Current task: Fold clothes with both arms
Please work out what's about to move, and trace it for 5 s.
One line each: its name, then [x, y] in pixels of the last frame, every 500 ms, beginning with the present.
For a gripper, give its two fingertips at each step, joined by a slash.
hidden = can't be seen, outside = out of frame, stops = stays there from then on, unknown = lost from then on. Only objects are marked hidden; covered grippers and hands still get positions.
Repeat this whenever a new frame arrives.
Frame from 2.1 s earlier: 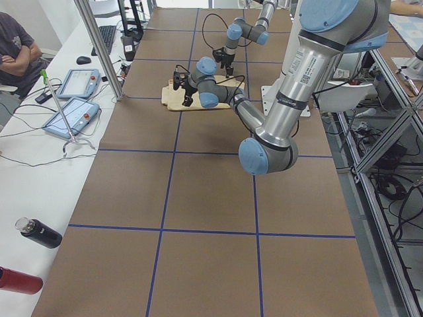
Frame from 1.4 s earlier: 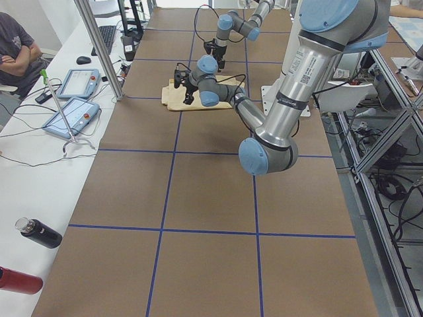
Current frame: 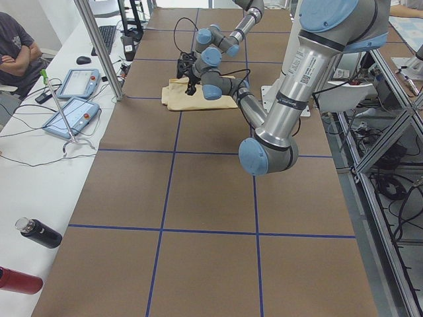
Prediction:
robot's left gripper: [187, 93]/[187, 77] [187, 92]/[187, 76] [187, 92]/[187, 76] [187, 92]/[187, 76] [187, 92]/[188, 76] [201, 94]/[200, 79] [224, 95]/[220, 80] [232, 102]/[226, 89] [238, 107]/[232, 95] stops
robot's right gripper: [198, 83]/[194, 74] [199, 83]/[194, 74] [198, 82]/[194, 73] [196, 77]/[192, 69] [193, 72]/[189, 64] [196, 63]/[193, 56] [203, 55]/[202, 48] [206, 53]/[206, 47] stops

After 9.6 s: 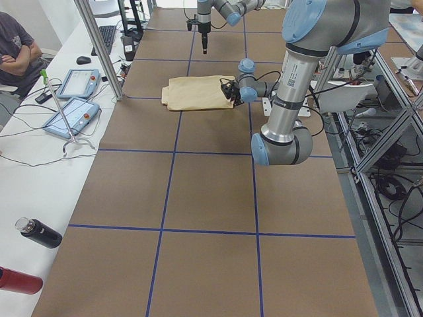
robot's left gripper: [235, 106]/[232, 101] [234, 105]/[232, 102] [233, 104]/[233, 103] [234, 100]/[234, 100] [234, 97]/[234, 97] [235, 96]/[235, 95] stops
robot's right gripper: [206, 54]/[205, 47] [206, 54]/[205, 48] [206, 54]/[205, 48] [208, 56]/[210, 50] [217, 68]/[221, 61] [226, 79]/[232, 71] [228, 83]/[234, 75] [231, 84]/[237, 76] stops

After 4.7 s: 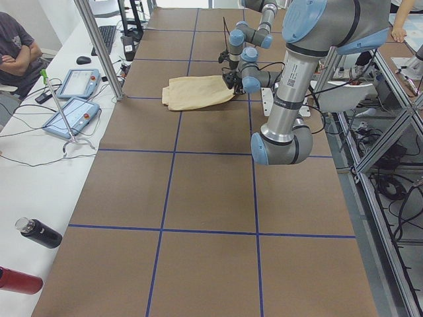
pale yellow garment: [199, 92] [199, 92] [200, 92] [200, 92] [201, 92] [208, 93] [216, 94] [216, 95] [211, 95] [208, 96] [205, 97]
robot's left gripper: [235, 94]/[235, 94] [235, 94]/[235, 93] [236, 93]/[235, 93] [235, 92]/[235, 92] [236, 92]/[236, 91] [246, 89]/[246, 89] [257, 88]/[257, 88] [244, 88]/[244, 88] [222, 89]/[221, 88] [202, 99]/[202, 98] [197, 104]/[197, 104]
robot's right gripper: [233, 85]/[237, 77] [233, 84]/[237, 78] [233, 84]/[236, 79] [234, 82]/[234, 81] [233, 80]/[233, 79] [239, 77]/[239, 77] [248, 76]/[248, 76] [232, 72]/[232, 72] [210, 72]/[211, 72] [195, 78]/[195, 78] [190, 82]/[190, 82]

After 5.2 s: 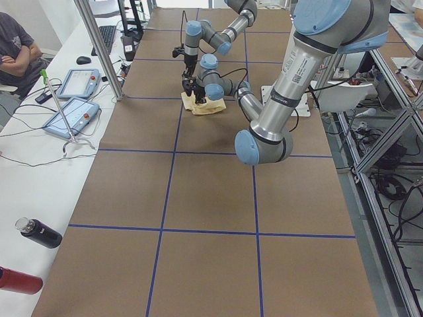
robot's left gripper: [197, 103]/[197, 103] [198, 105]/[196, 101] [198, 109]/[193, 96] [197, 111]/[193, 97] [195, 114]/[191, 100] [193, 114]/[189, 100] [191, 114]/[187, 100] [188, 116]/[184, 102] stops
robot's right gripper: [189, 83]/[189, 82] [185, 83]/[188, 80] [184, 81]/[190, 76] [202, 91]/[204, 84] [207, 96]/[206, 87] [200, 101]/[198, 91] [182, 101]/[181, 91] [175, 98]/[175, 88] [186, 100]/[185, 91] [193, 102]/[191, 92] [186, 103]/[185, 93]

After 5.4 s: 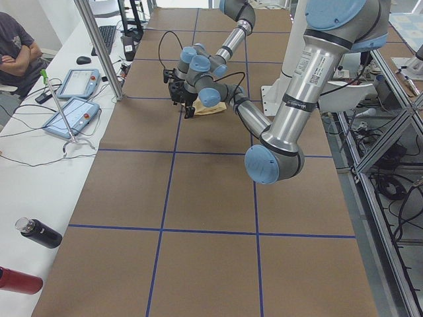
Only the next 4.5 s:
robot's left gripper: [186, 118]/[182, 104] [183, 117]/[180, 103] [175, 121]/[174, 105] [160, 138]/[163, 122] [150, 152]/[157, 135] [146, 173]/[153, 154] [144, 212]/[154, 191] [160, 228]/[170, 206] [177, 236]/[183, 212] [177, 234]/[183, 211]
robot's right gripper: [176, 105]/[175, 95] [169, 96]/[169, 87] [171, 71]/[171, 62] [177, 44]/[176, 36] [187, 21]/[184, 14] [196, 15]/[195, 9] [201, 16]/[201, 8] [205, 17]/[205, 9] stops

